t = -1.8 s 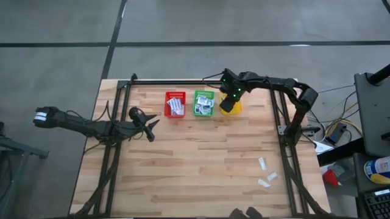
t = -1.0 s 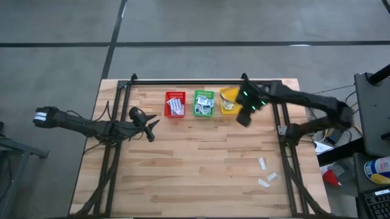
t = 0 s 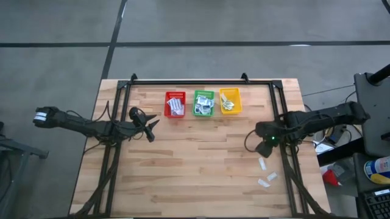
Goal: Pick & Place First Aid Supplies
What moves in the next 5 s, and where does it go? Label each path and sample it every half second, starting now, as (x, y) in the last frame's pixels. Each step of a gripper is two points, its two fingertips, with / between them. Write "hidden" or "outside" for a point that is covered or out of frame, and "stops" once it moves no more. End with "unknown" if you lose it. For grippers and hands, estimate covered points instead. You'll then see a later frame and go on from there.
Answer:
white bandage packet: (262, 164) (262, 164) (262, 164) hidden hidden hidden hidden hidden hidden hidden (231, 103)
robot's right gripper: (262, 152)/(264, 150) (265, 160)/(267, 158) (261, 164)/(263, 162) (261, 165)/(263, 163) (250, 156)/(250, 156) (235, 141)/(235, 141) (239, 109)/(239, 109) (233, 93)/(233, 93) (230, 102)/(230, 102) (229, 103)/(231, 100) (233, 103)/(235, 99)

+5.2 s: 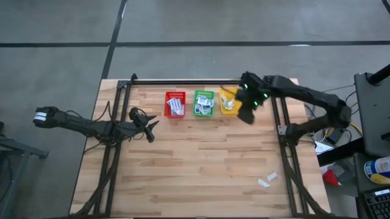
robot's right gripper: (236, 116)/(237, 112) (260, 157)/(260, 153) (273, 170)/(274, 165) (272, 173)/(275, 170) (276, 179)/(279, 176) (274, 179)/(277, 176) (274, 178)/(276, 177) (255, 166)/(255, 166) (246, 149)/(246, 148) (246, 147)/(246, 146) (241, 119)/(241, 119)

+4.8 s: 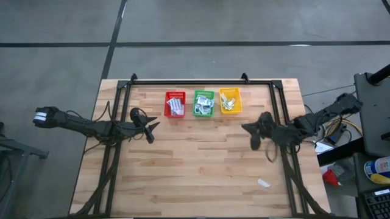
robot's right gripper: (242, 127)/(242, 127) (241, 107)/(241, 107) (235, 96)/(235, 96) (235, 100)/(235, 100) (232, 102)/(232, 102) (231, 102)/(232, 101) (233, 106)/(235, 101) (244, 128)/(244, 123) (262, 161)/(262, 156) (261, 179)/(260, 174) (263, 188)/(262, 183)

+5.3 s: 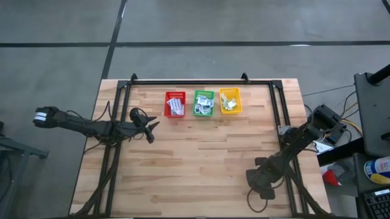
robot's left gripper: (157, 117)/(159, 122) (157, 118)/(159, 122) (157, 118)/(159, 122) (157, 118)/(159, 122) (157, 118)/(159, 122) (157, 118)/(159, 122) (157, 118)/(159, 122) (156, 116)/(159, 120) (154, 112)/(157, 116) (154, 112)/(157, 116) (149, 104)/(153, 108)
robot's right gripper: (261, 185)/(261, 181) (260, 182)/(260, 180) (258, 181)/(258, 179) (252, 173)/(252, 173) (242, 161)/(242, 161) (226, 149)/(226, 149) (223, 113)/(223, 113) (232, 95)/(232, 95) (225, 97)/(225, 97) (228, 100)/(229, 98) (228, 98)/(229, 94)

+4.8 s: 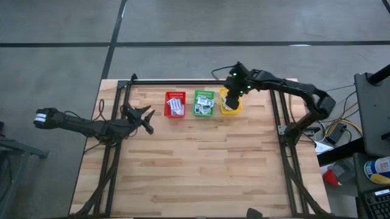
robot's left gripper: (151, 107)/(155, 110) (145, 101)/(149, 105) (149, 107)/(151, 110) (152, 114)/(154, 116) (154, 119)/(155, 122) stops
robot's right gripper: (226, 98)/(227, 95) (240, 100)/(241, 96) (248, 110)/(248, 107) (253, 116)/(253, 113) (249, 120)/(249, 118) (250, 123)/(249, 121) (248, 116)/(249, 114) stops

